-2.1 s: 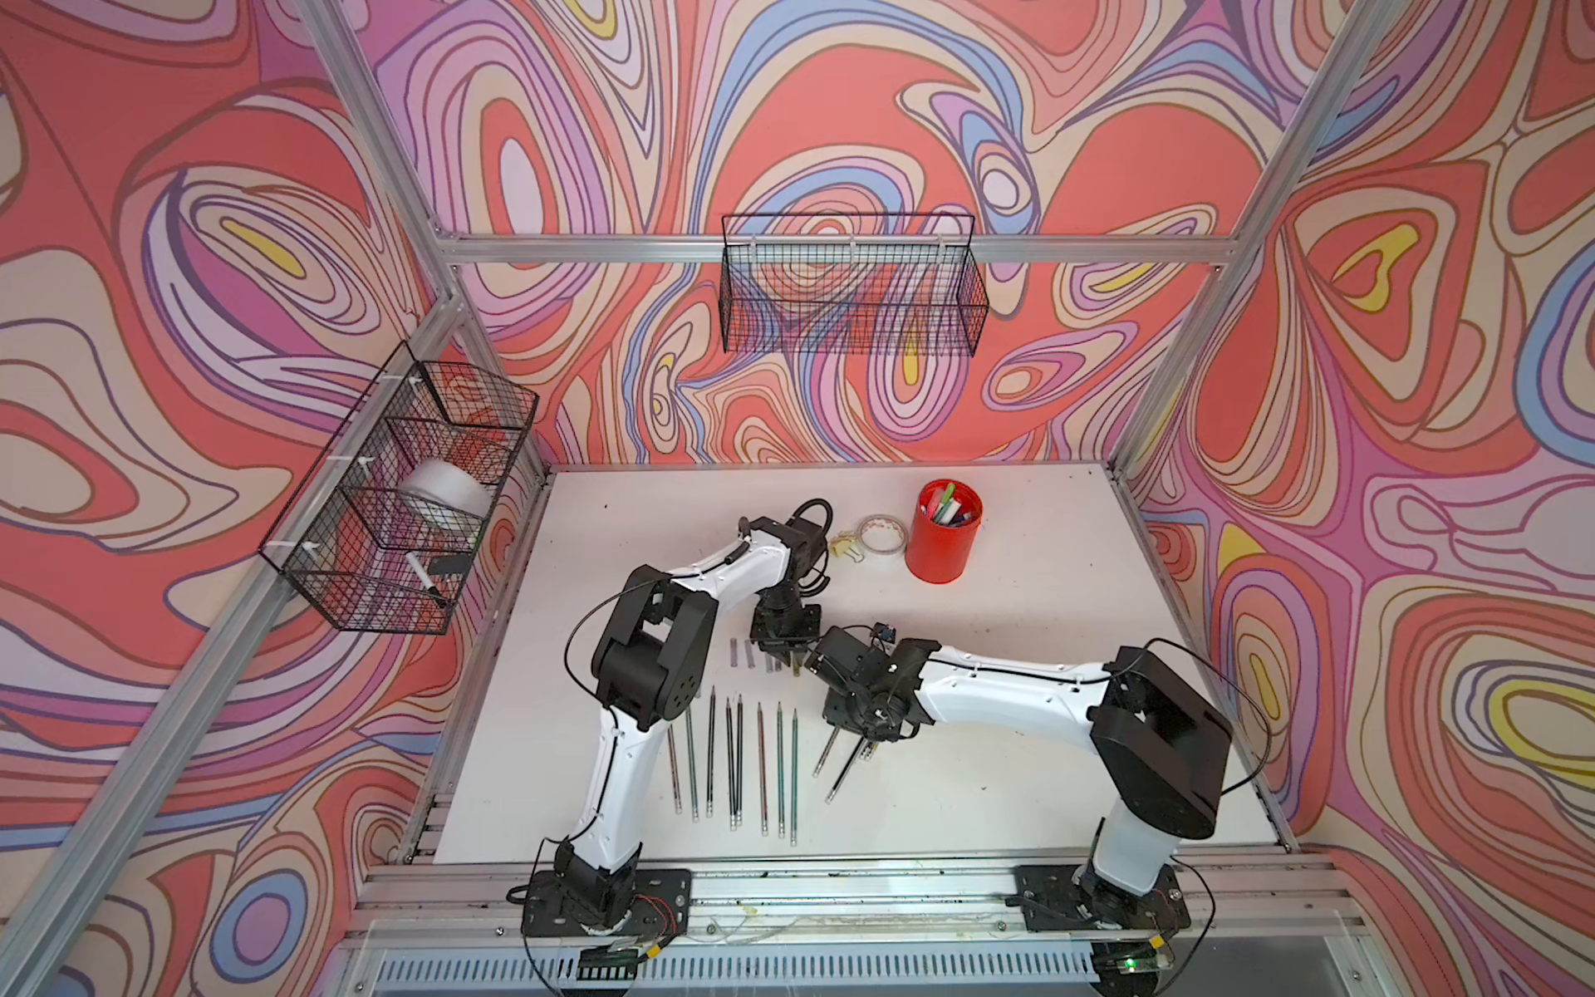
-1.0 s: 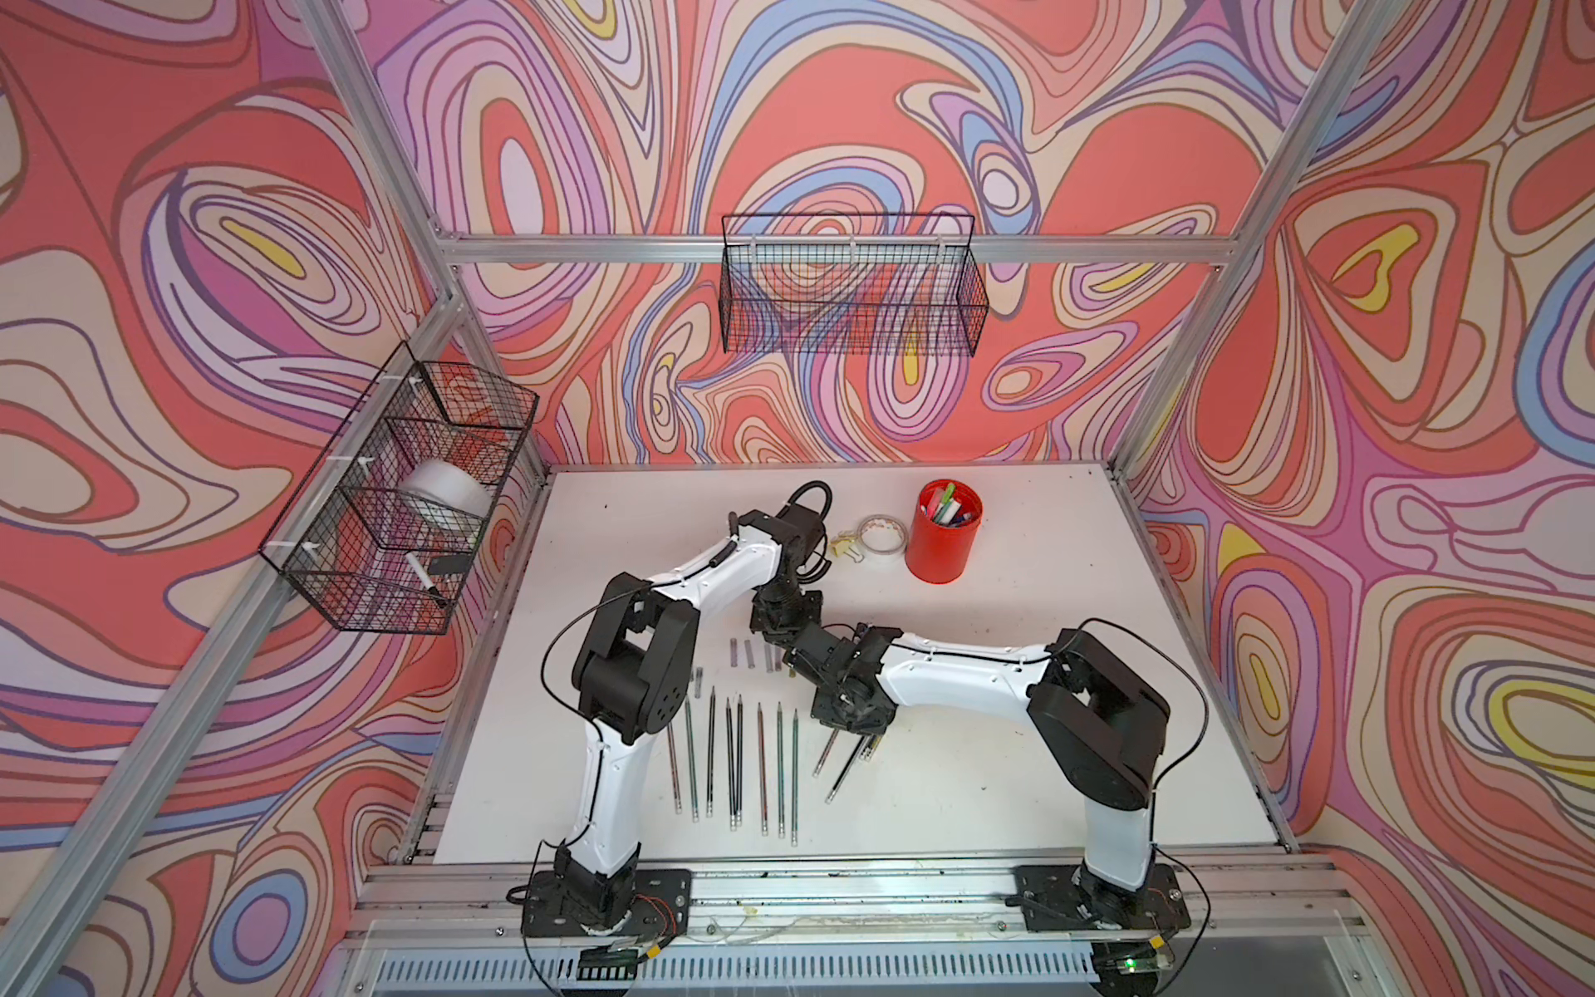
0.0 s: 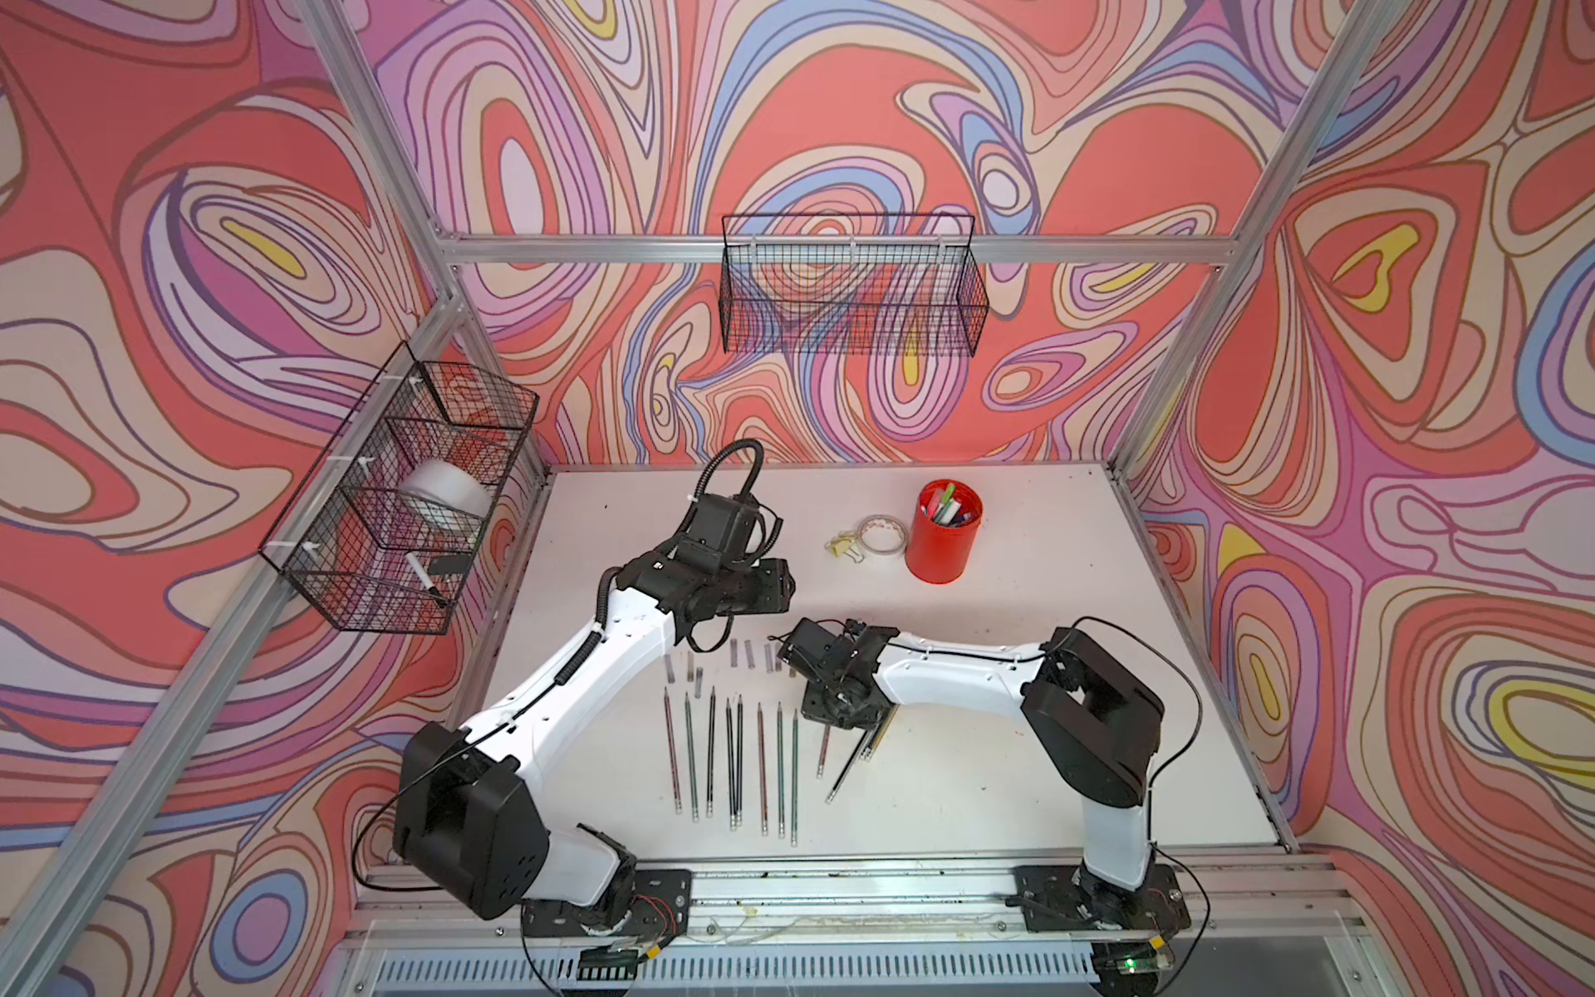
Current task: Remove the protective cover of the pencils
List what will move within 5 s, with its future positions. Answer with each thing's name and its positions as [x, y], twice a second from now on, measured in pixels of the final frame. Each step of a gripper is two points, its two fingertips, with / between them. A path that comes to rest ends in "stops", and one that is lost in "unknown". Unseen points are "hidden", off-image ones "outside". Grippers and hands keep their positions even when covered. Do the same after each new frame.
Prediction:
red pencil: [827, 713] [821, 694] [814, 675] [804, 663] [789, 658] [782, 651] [788, 651] [788, 650] [799, 685] [818, 733] [819, 764]
robot's left gripper: [762, 588]/[794, 586] [773, 577]/[807, 577] [789, 577]/[819, 575] [803, 581]/[826, 578] [809, 585]/[831, 582] [813, 583]/[824, 581] [811, 578]/[815, 578] [811, 579]/[815, 579] [808, 579]/[812, 579] [803, 586]/[808, 585] [803, 605]/[808, 605]
robot's right gripper: [828, 712]/[830, 713] [819, 694]/[821, 694] [808, 667]/[809, 668] [805, 647]/[807, 647] [789, 645]/[790, 645] [779, 646]/[780, 646] [776, 646]/[790, 648] [779, 645]/[781, 645] [789, 686]/[790, 686] [814, 728]/[816, 728] [815, 764]/[816, 764]

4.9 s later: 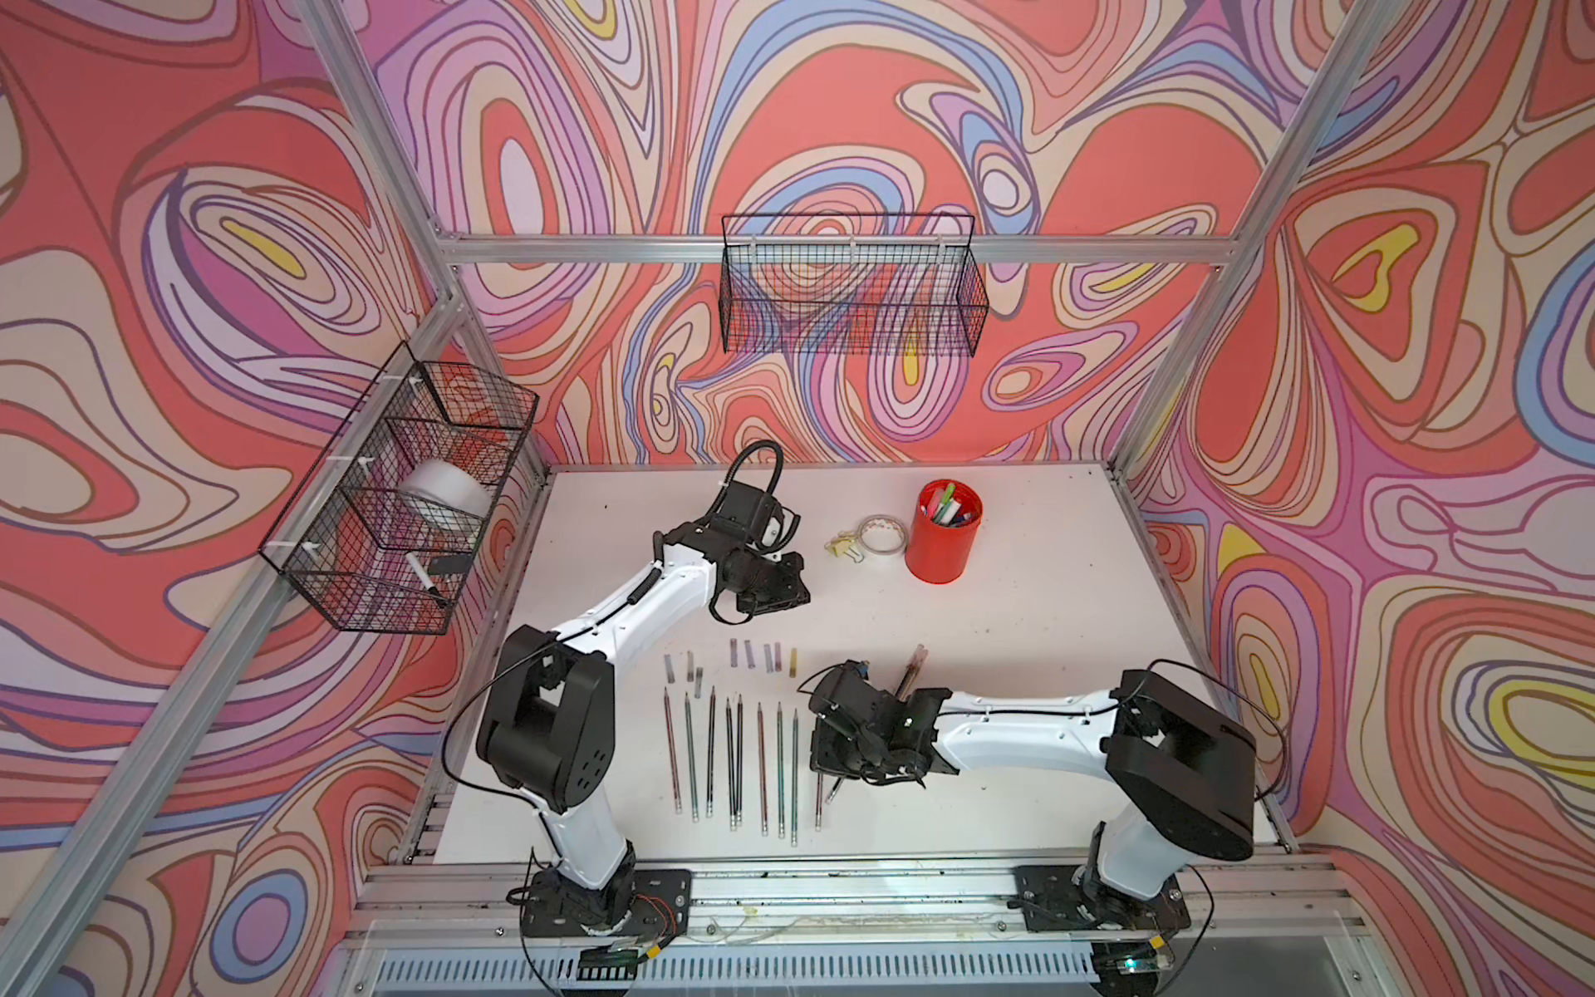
robot's left gripper: [804, 599]/[809, 598] [812, 617]/[817, 616] [817, 634]/[821, 633] [817, 648]/[821, 648] [817, 663]/[822, 663] [814, 666]/[819, 666] [813, 673]/[817, 674] [811, 675]/[821, 675] [809, 675]/[823, 675] [807, 671]/[825, 672] [807, 652]/[828, 653]
robot's right gripper: [815, 759]/[817, 759] [810, 768]/[811, 768] [802, 766]/[809, 767] [811, 762]/[820, 764] [832, 736]/[847, 741] [851, 743]/[866, 749] stops

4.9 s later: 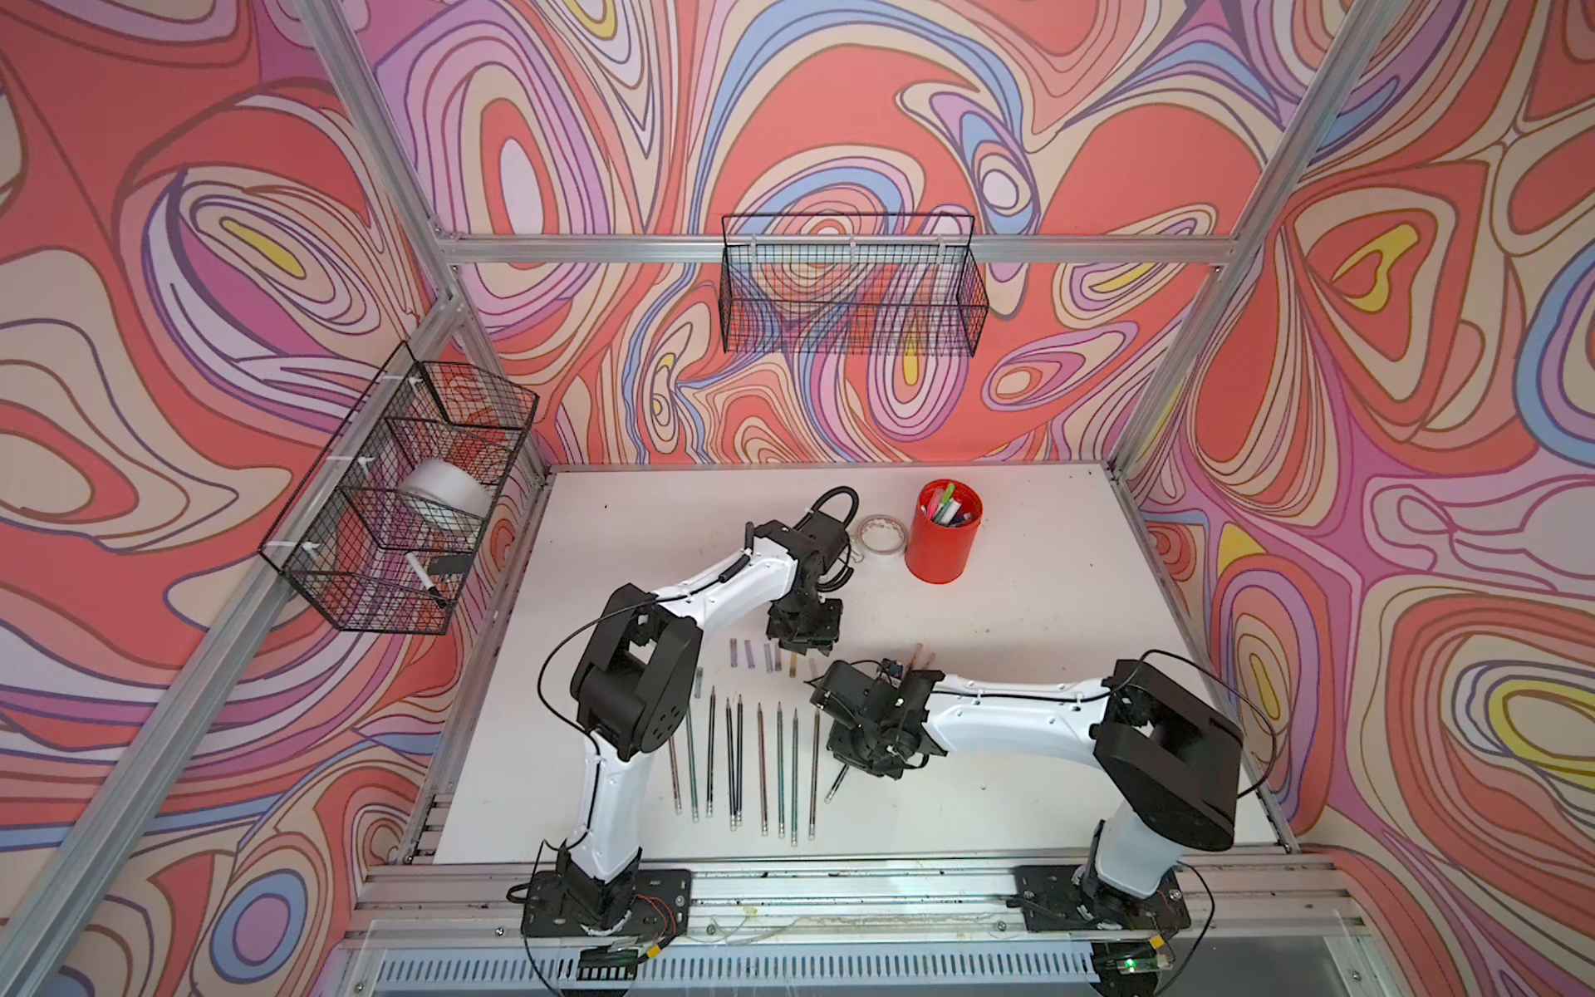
dark pencil: [860, 745] [855, 743] [851, 734] [850, 711] [836, 677] [819, 667] [807, 663] [802, 663] [810, 663] [825, 700] [840, 736]
yellow pencil: [905, 708] [917, 718] [930, 728] [946, 738] [963, 750] [984, 768] [1004, 790] [1032, 813] [1037, 813] [1031, 808] [1024, 804]
translucent orange pencil cap: hidden hidden hidden hidden [837, 616] [824, 610] [812, 606] [805, 603] [807, 603] hidden hidden
robot's left gripper: [808, 652]/[829, 653] [801, 635]/[825, 636] [791, 614]/[817, 615] [796, 603]/[823, 603] [805, 603]/[835, 601] [811, 601]/[840, 599] [818, 602]/[837, 601] stops
robot's right gripper: [843, 751]/[856, 757] [845, 751]/[855, 755] [847, 745]/[849, 746] [850, 718]/[852, 718] [833, 685]/[835, 685] [815, 672]/[817, 672] [803, 672]/[804, 672] [799, 675]/[800, 675] [795, 676]/[801, 676] [794, 683]/[796, 683] [813, 735]/[815, 735]

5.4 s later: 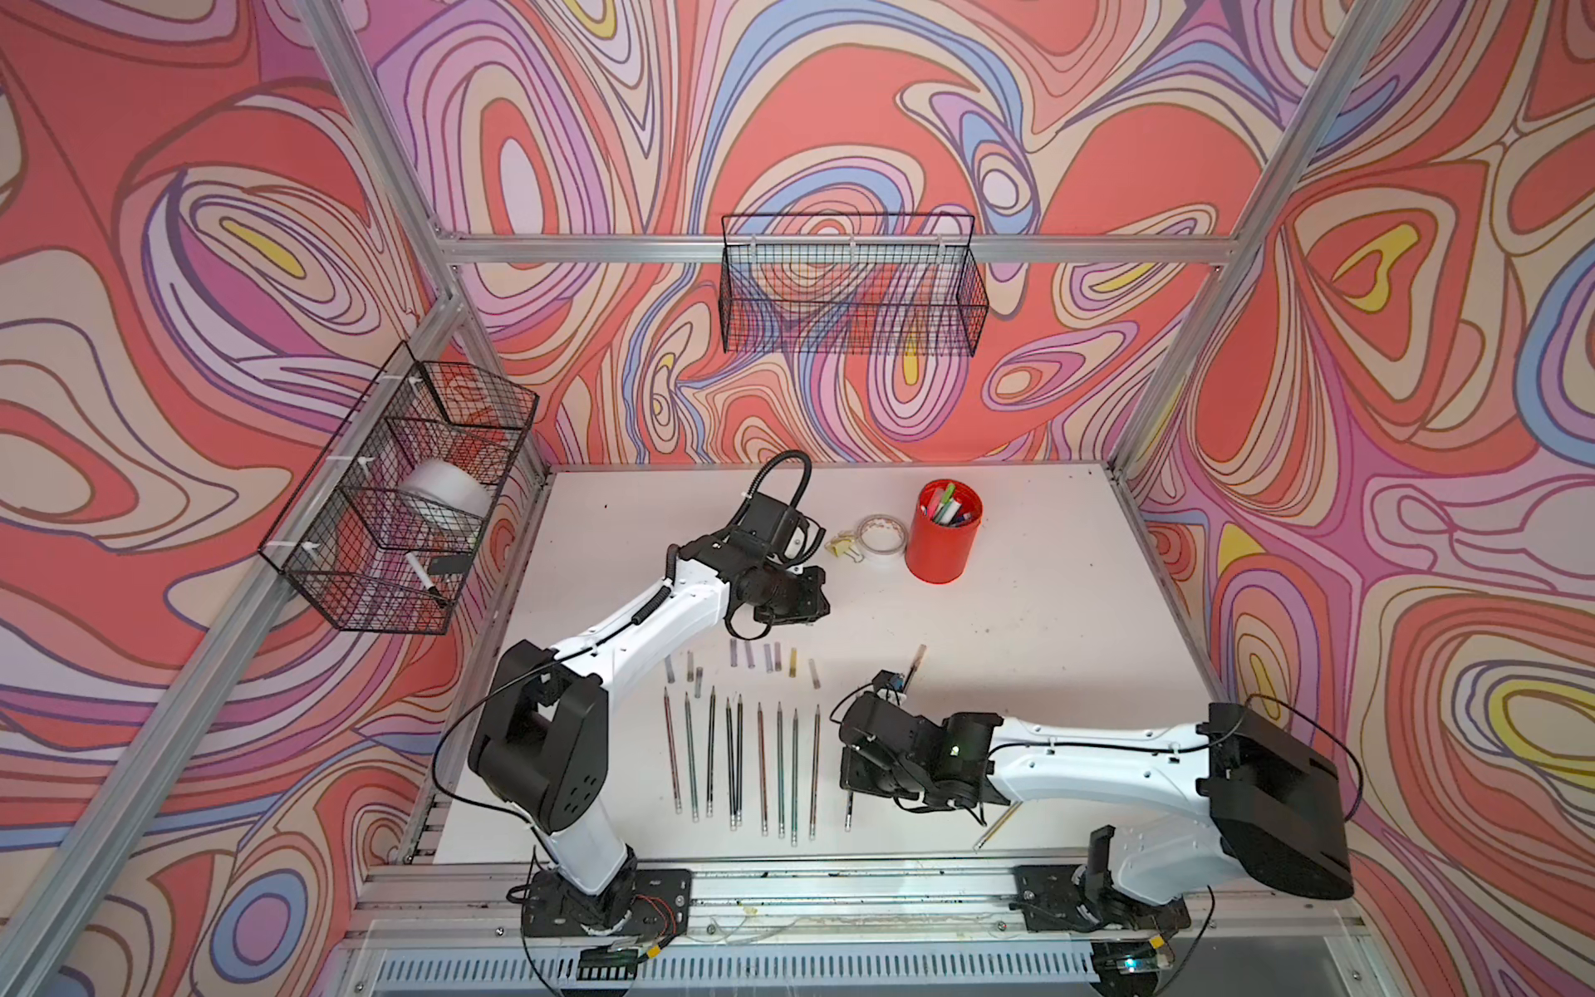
robot's left gripper: [824, 610]/[829, 610] [835, 629]/[840, 629] [843, 655]/[848, 655] [840, 672]/[845, 671] [838, 674]/[843, 674] stops
robot's right gripper: [844, 769]/[846, 769] [838, 784]/[840, 785] [833, 786]/[835, 786] [827, 785]/[837, 787] [841, 783]/[854, 785] [846, 733]/[870, 738] [892, 701]/[919, 711] stops

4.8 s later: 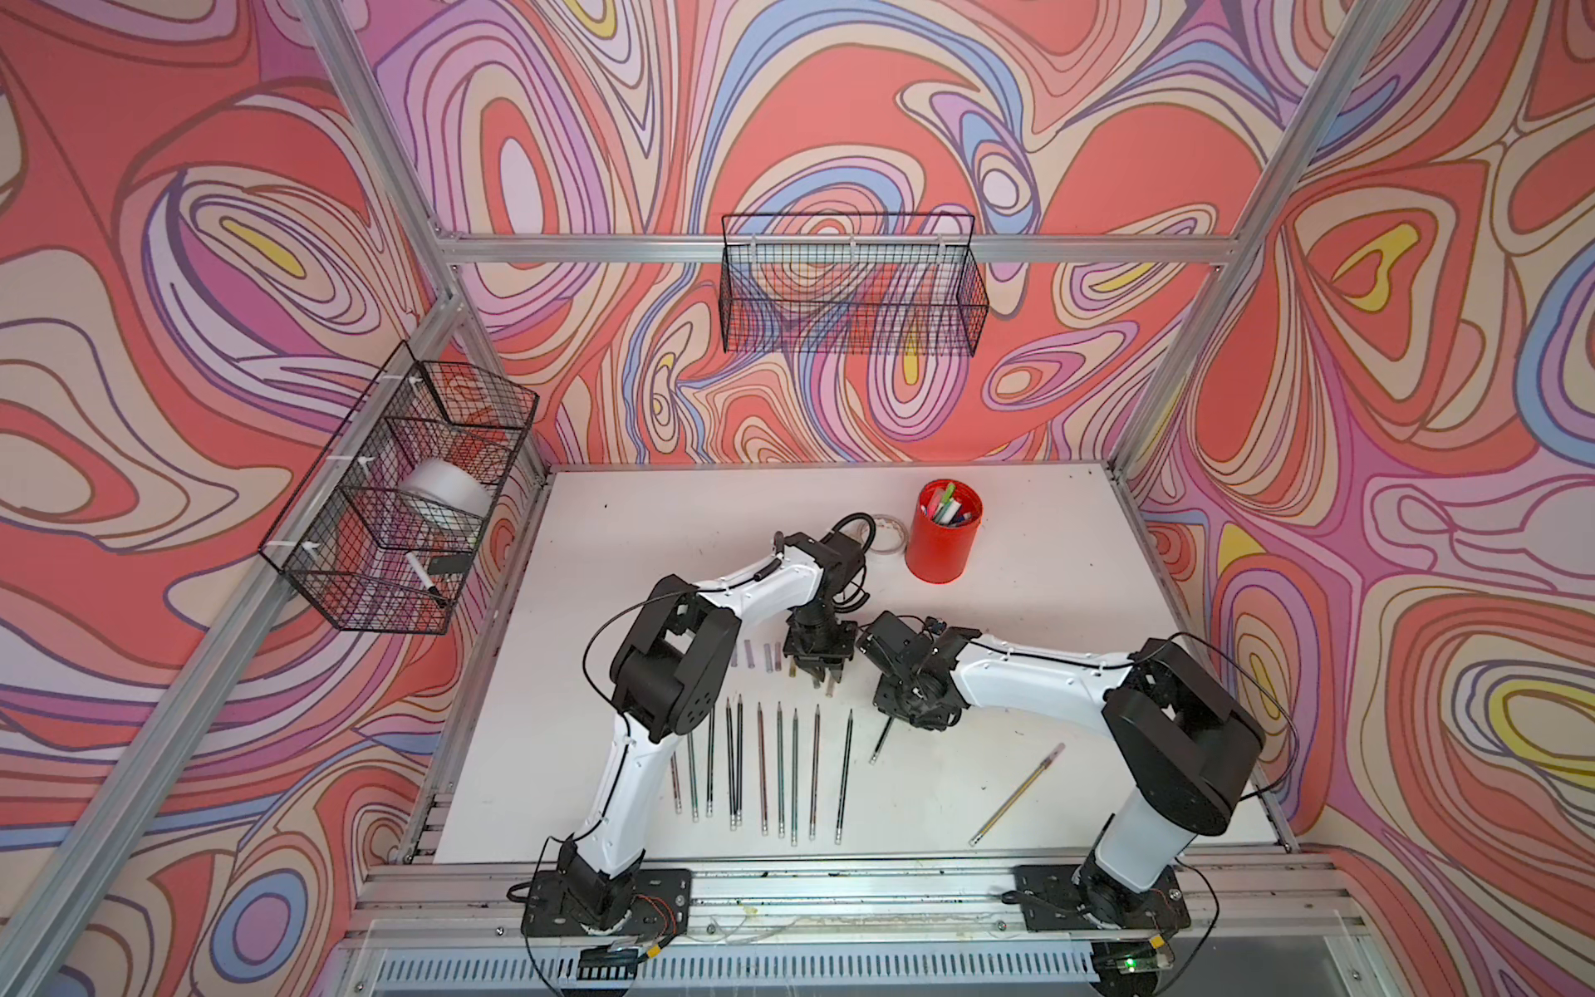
dark pencil: [897, 705] [896, 705] [892, 702] [888, 690] [886, 687] [881, 710] [872, 743] [862, 776] stops
robot's left gripper: [826, 679]/[840, 680] [830, 648]/[851, 650] [812, 609]/[841, 613] [819, 599]/[847, 604] [825, 604]/[853, 607] [833, 612]/[859, 612] [843, 605]/[869, 605] [847, 605]/[872, 607] [858, 616]/[882, 620] [882, 592]/[906, 598] [878, 610]/[901, 619]
robot's right gripper: [891, 703]/[911, 711] [892, 703]/[904, 708] [889, 704]/[891, 705] [886, 686]/[887, 687] [882, 676]/[884, 676] [885, 709]/[887, 709] [867, 773]/[869, 773] [866, 773]/[882, 779] [889, 720]/[915, 731] [973, 689]/[1002, 707] [974, 708]/[1002, 726]

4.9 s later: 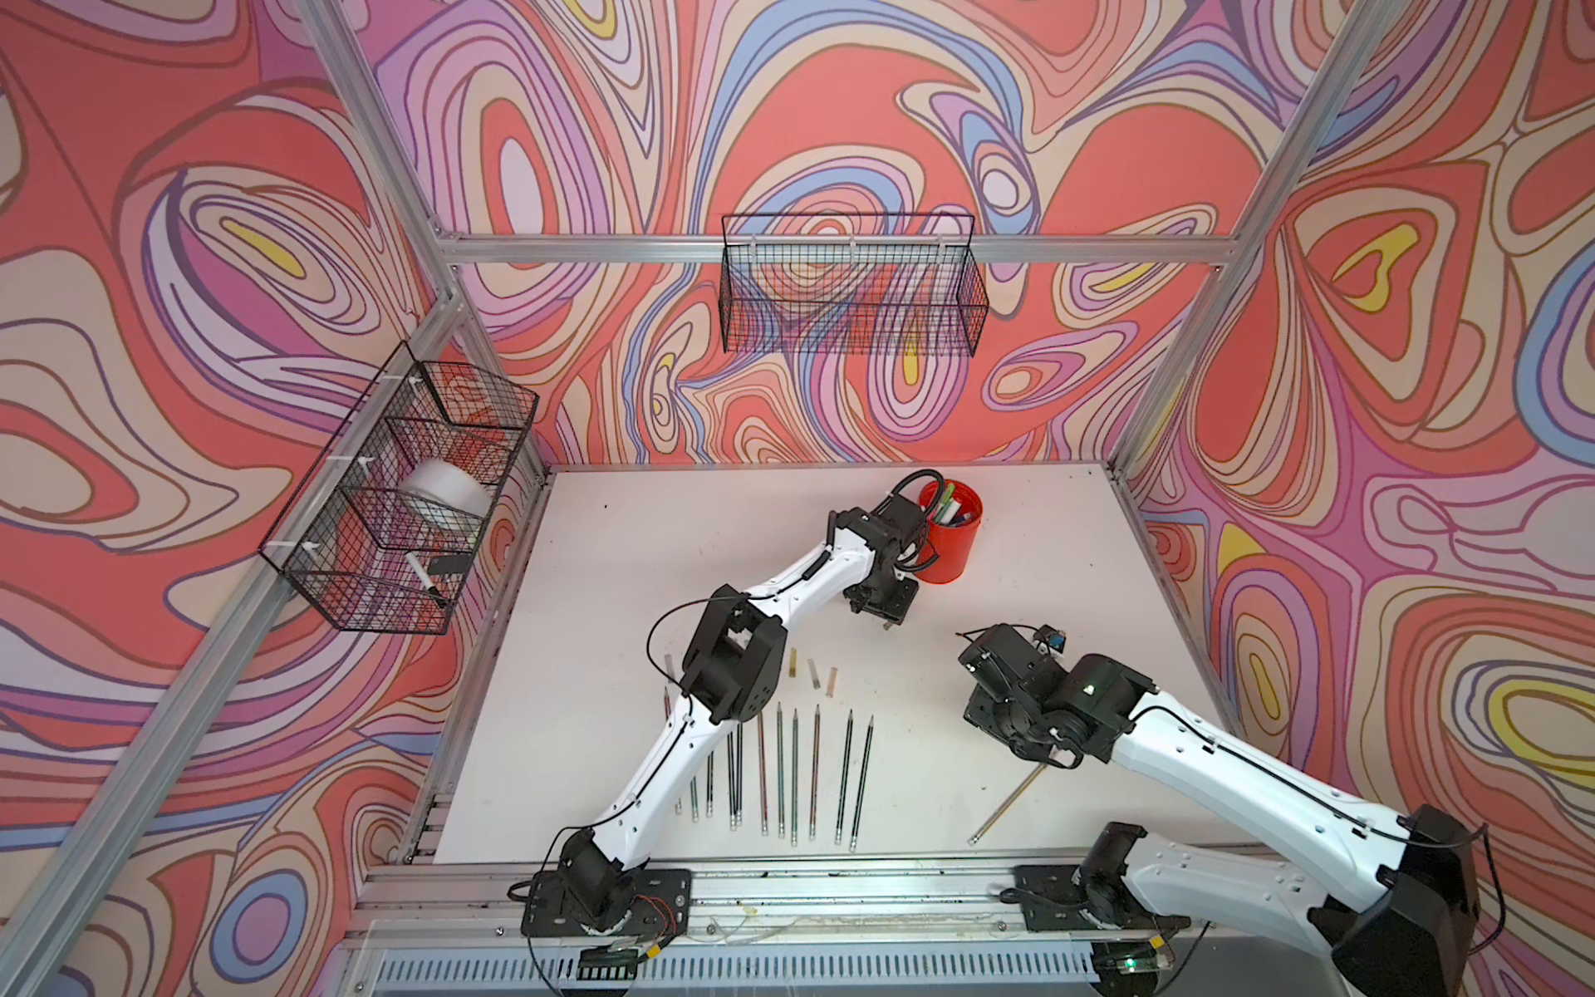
yellow pencil: [1017, 793] [1017, 793] [1017, 793] [1017, 793] [1017, 793] [1017, 793] [1017, 793] [1017, 793] [1013, 790] [994, 774] [968, 753]
translucent pink pencil cap: [892, 618] [887, 618] [882, 618] [858, 641] [849, 661] stops
robot's left gripper: [881, 611]/[904, 620] [879, 608]/[900, 617] [878, 611]/[887, 616] [842, 654]/[848, 655] [845, 661]/[852, 662] [850, 682]/[858, 683] [848, 684]/[861, 686] [847, 684]/[866, 686] [849, 673]/[875, 676] [860, 641]/[890, 644] [859, 620]/[891, 621]
robot's right gripper: [974, 706]/[1002, 723] [975, 708]/[1002, 726] [978, 715]/[1005, 733] [991, 739]/[1017, 761] [996, 751]/[1021, 776] [991, 764]/[1015, 790] [991, 769]/[1017, 798] [1002, 785]/[1031, 815] [995, 786]/[1018, 808] [987, 782]/[992, 787] [968, 762]/[969, 763]

